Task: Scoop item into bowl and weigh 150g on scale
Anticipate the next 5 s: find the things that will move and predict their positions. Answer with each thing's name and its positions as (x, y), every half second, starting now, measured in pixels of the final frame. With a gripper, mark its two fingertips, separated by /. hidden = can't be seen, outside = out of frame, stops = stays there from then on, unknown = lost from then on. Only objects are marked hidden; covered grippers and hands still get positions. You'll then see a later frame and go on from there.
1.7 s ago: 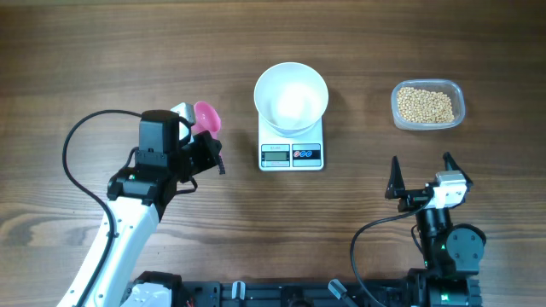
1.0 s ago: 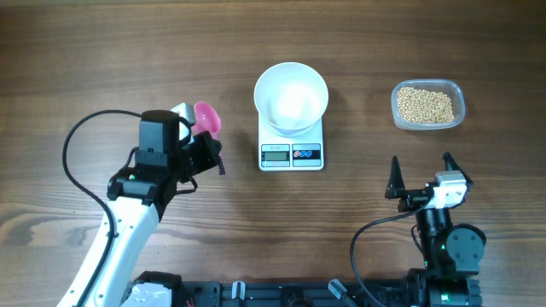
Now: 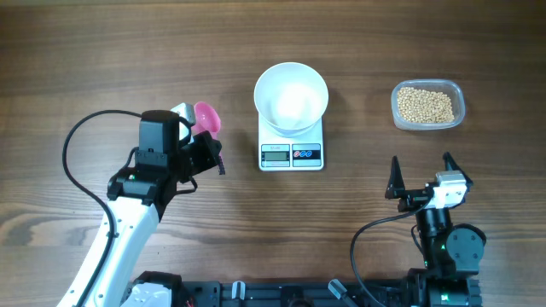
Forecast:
pink measuring scoop: (211, 133) (211, 133) (211, 133) (211, 140) (226, 138) (241, 132) (245, 128) (245, 124) (256, 112) (283, 97) (309, 82)
robot's left gripper: (219, 145)/(219, 145) (219, 145)/(219, 145) (219, 145)/(219, 145) (219, 152)/(219, 152) (233, 154)/(233, 154) (249, 142)/(249, 142) (251, 147)/(251, 147) (252, 142)/(252, 142) (265, 130)/(265, 130) (303, 109)/(303, 109) (326, 90)/(326, 90)
robot's right gripper: (395, 158)/(443, 154) (395, 158)/(443, 154) (395, 158)/(443, 154) (395, 158)/(443, 154) (395, 158)/(443, 154) (395, 158)/(443, 154) (397, 155)/(446, 150) (387, 176)/(417, 148) (380, 139)/(409, 121) (362, 124)/(363, 133) (364, 122)/(357, 135)

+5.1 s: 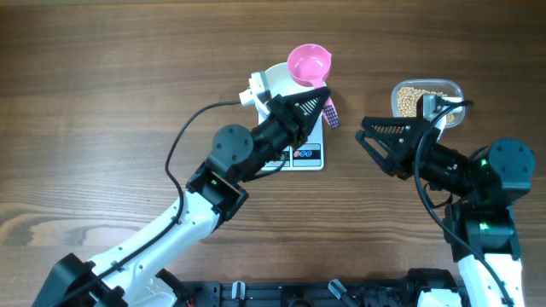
pink measuring scoop: (315, 79) (326, 87) (328, 91) (323, 90) (320, 89) (320, 89) (319, 89) (327, 89) (351, 88) (374, 88) (416, 98)
robot's left gripper: (328, 91)/(328, 91) (341, 98)/(341, 98) (344, 101)/(344, 101) (339, 99)/(339, 99) (336, 97)/(336, 97) (336, 97)/(336, 97) (335, 97)/(335, 96) (335, 96)/(335, 96) (335, 111)/(340, 94) (342, 145)/(369, 138) (259, 155)/(296, 153)
robot's right gripper: (363, 122)/(358, 134) (362, 121)/(358, 131) (349, 120)/(347, 128) (349, 116)/(347, 123) (342, 116)/(341, 122) (344, 113)/(343, 117) (337, 112)/(336, 116) (337, 114)/(337, 114) (340, 112)/(340, 112) (384, 110)/(384, 110) (427, 119)/(427, 119)

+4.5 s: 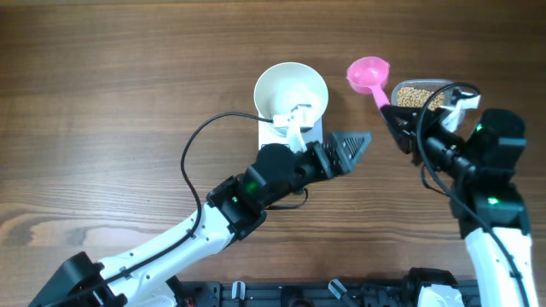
pink measuring scoop: (374, 88) (416, 98) (443, 102) (465, 98) (477, 74) (447, 73) (455, 75) (452, 81) (442, 89) (439, 90) (423, 93)
robot's left gripper: (342, 145)/(369, 138) (259, 155)/(296, 153) (198, 143)/(235, 127) (194, 141)/(232, 128) (164, 141)/(208, 127) (159, 141)/(203, 127) stops
robot's right gripper: (384, 110)/(384, 110) (427, 119)/(427, 119) (432, 118)/(432, 118) (472, 113)/(473, 113) (469, 88)/(469, 88) (450, 85)/(451, 85) (458, 90)/(459, 90) (455, 98)/(456, 98) (446, 103)/(446, 103) (449, 103)/(449, 103) (422, 108)/(423, 108)

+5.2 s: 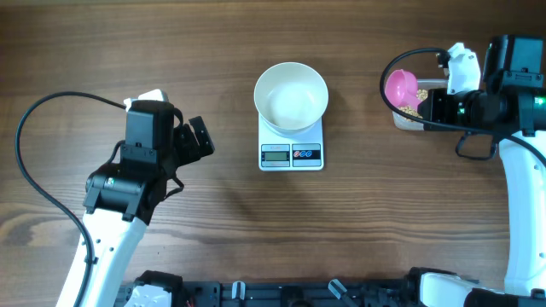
pink measuring scoop: (413, 96) (411, 101) (411, 100) (411, 100) (413, 93) (416, 83) (420, 69) (419, 74) (418, 78) stops
robot's left gripper: (159, 142)/(203, 127) (159, 142)/(203, 127) (159, 142)/(203, 127) (159, 142)/(203, 127) (159, 142)/(203, 127) (159, 142)/(203, 127) (162, 139)/(206, 125) (208, 114)/(247, 114) (229, 96)/(272, 103) (278, 112)/(292, 116) (284, 147)/(284, 147)
robot's right gripper: (420, 108)/(421, 108) (419, 114)/(419, 114) (419, 112)/(419, 112) (419, 112)/(419, 112) (420, 107)/(420, 107) (422, 94)/(422, 94) (424, 82)/(425, 82) (423, 89)/(423, 89) (423, 89)/(423, 89) (422, 94)/(422, 94) (422, 94)/(422, 94)

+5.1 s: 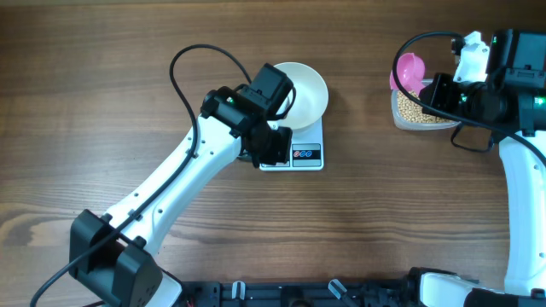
pink measuring scoop: (416, 81) (416, 82) (421, 84) (424, 81) (425, 76) (425, 76) (425, 77) (425, 77) (425, 77) (426, 74) (426, 72)
robot's left gripper: (278, 156)/(278, 156) (257, 164)/(257, 164) (294, 146)/(294, 146) (302, 159)/(302, 159) (285, 165)/(286, 165) (289, 152)/(289, 152) (295, 157)/(295, 157) (296, 155)/(296, 155) (300, 153)/(300, 154) (300, 153)/(300, 153) (296, 151)/(296, 151)
robot's right gripper: (422, 94)/(422, 94) (422, 95)/(422, 95) (427, 97)/(427, 97) (430, 90)/(430, 90) (431, 88)/(431, 88) (431, 88)/(431, 88) (430, 89)/(431, 90) (430, 89)/(431, 90) (430, 89)/(431, 89) (431, 86)/(431, 86) (431, 85)/(432, 85)

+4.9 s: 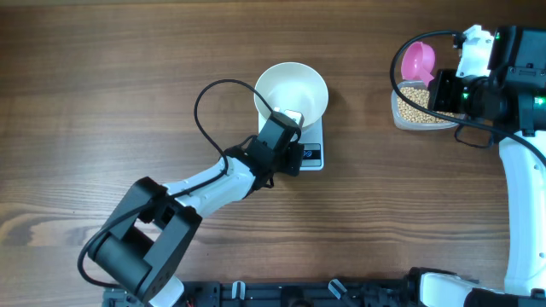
robot's left gripper: (296, 150)/(296, 150) (300, 153)/(300, 153) (300, 153)/(300, 153) (298, 151)/(299, 151) (298, 153)/(298, 153) (298, 153)/(298, 153) (298, 153)/(298, 153) (297, 154)/(297, 154) (292, 152)/(298, 154) (281, 131)/(289, 133) (161, 128)/(200, 116)

